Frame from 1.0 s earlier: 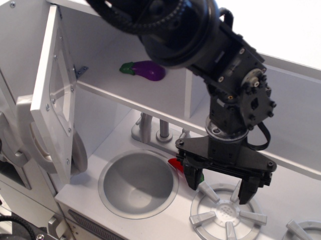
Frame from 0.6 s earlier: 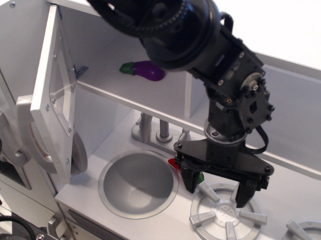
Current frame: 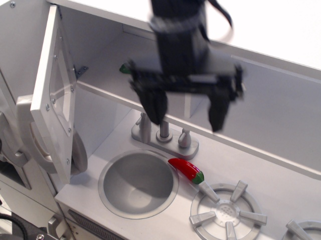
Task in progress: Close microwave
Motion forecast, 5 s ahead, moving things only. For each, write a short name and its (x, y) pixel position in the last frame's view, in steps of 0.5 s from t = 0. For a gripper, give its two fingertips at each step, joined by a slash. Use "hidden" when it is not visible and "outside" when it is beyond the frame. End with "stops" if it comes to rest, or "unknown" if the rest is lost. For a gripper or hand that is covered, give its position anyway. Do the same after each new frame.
white microwave door: (54, 95) (54, 95) (54, 95) (63, 94) (76, 92) (90, 91) (102, 87) (111, 80) (119, 73) (119, 73) (121, 70)
black robot gripper: (157, 124)/(217, 131) (83, 77)/(135, 79) (29, 67)/(75, 65) (26, 71)/(72, 68) (52, 79)/(98, 77) (77, 87)/(125, 85) (91, 99)/(139, 98) (88, 115)/(136, 116) (85, 131)/(133, 134) (73, 96)/(118, 93) (79, 85)/(123, 81)

